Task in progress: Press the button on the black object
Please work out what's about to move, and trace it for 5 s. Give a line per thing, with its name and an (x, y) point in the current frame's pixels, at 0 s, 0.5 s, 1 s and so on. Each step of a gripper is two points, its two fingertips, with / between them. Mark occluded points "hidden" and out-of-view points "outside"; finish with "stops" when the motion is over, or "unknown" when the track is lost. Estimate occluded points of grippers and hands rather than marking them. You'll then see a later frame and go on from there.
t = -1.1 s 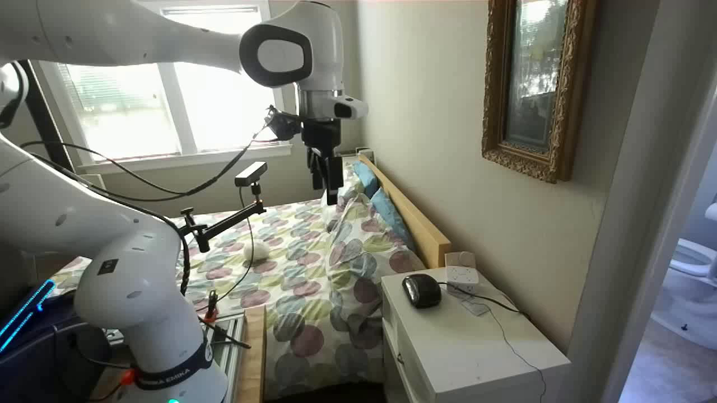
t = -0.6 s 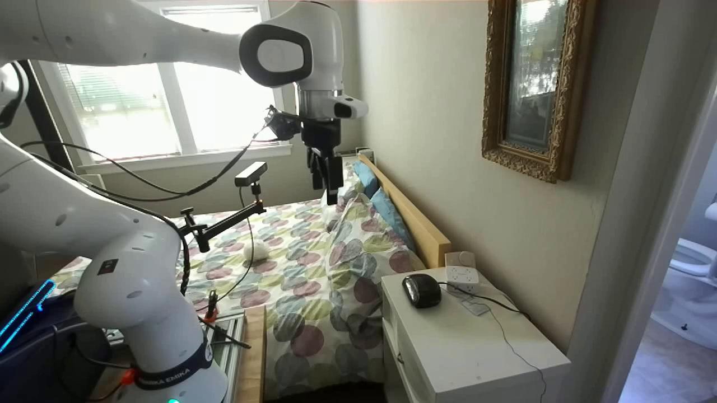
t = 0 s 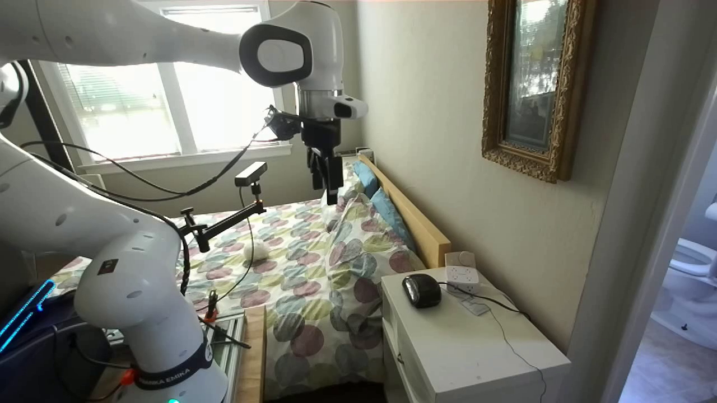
gripper: (333, 204)/(320, 191) (333, 204)/(320, 191) (333, 204)/(320, 191) (333, 204)/(320, 191) (333, 204)/(320, 191) (361, 213)/(345, 198) (390, 233)/(372, 218) (400, 244)/(385, 228) (405, 259)/(392, 241) (405, 260)/(392, 242) (400, 276)/(389, 259)

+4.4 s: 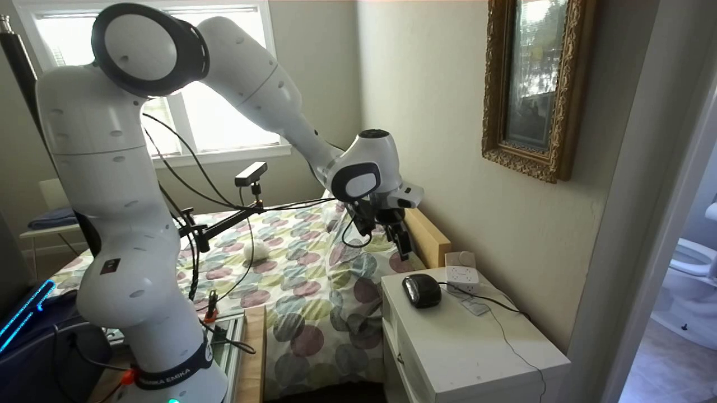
gripper: (405, 259)/(392, 242) (400, 274)/(389, 256) (404, 275)/(398, 266) (413, 274)/(413, 274) (418, 280)/(418, 280) (419, 281)/(419, 281) (419, 281)/(419, 281) (415, 276)/(415, 276) (411, 248)/(411, 248) (407, 237)/(407, 236) (391, 243)/(389, 237)

